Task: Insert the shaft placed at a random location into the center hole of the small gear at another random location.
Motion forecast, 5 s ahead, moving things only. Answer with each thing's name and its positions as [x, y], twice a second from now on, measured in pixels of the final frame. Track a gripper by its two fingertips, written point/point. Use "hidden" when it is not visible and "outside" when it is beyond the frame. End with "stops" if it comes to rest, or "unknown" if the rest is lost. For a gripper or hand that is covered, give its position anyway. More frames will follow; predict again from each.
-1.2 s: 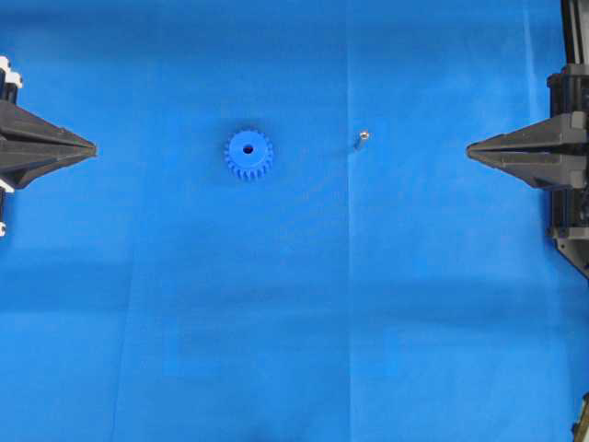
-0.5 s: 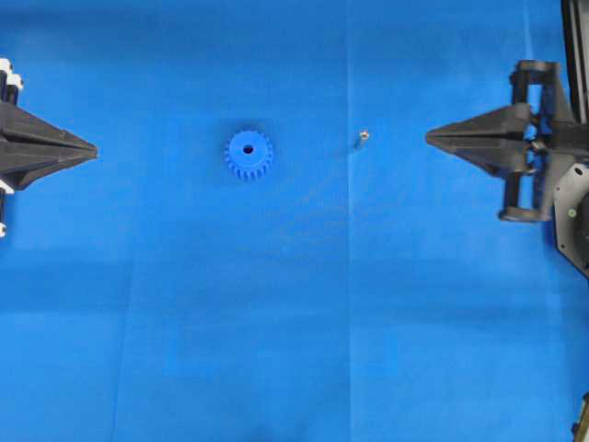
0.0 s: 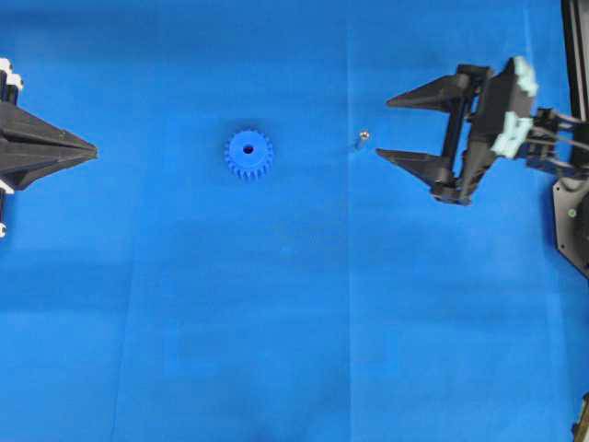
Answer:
small metal shaft: [362, 139] [362, 139] [362, 139] [363, 138] [366, 131] [341, 127] [292, 129] [267, 135] [242, 141] [241, 139] [241, 132]
robot's right gripper: [381, 145]/[394, 100] [357, 147]/[374, 108] [356, 142]/[367, 115] [360, 132]/[362, 127] [368, 123]/[370, 119] [344, 119]/[346, 114] [268, 125]/[270, 120] [234, 125]/[235, 120] [235, 135]/[236, 130] [233, 134]/[235, 129] [233, 123]/[235, 117]

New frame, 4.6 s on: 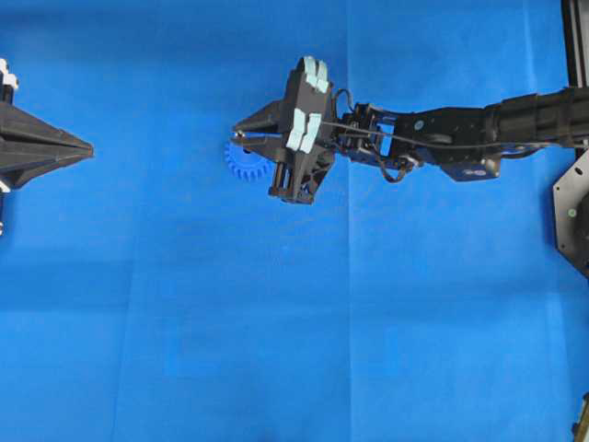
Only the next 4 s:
small metal shaft: [241, 138] [241, 131] [242, 134] [242, 137] [242, 139] [244, 142] [247, 148] stops
robot's right gripper: [232, 130]/[234, 125] [234, 125]/[235, 120] [234, 130]/[236, 125] [235, 133]/[237, 128] [233, 130]/[235, 124] [235, 136]/[236, 131] [239, 140]/[241, 135] [241, 143]/[243, 138] [242, 144]/[244, 139]

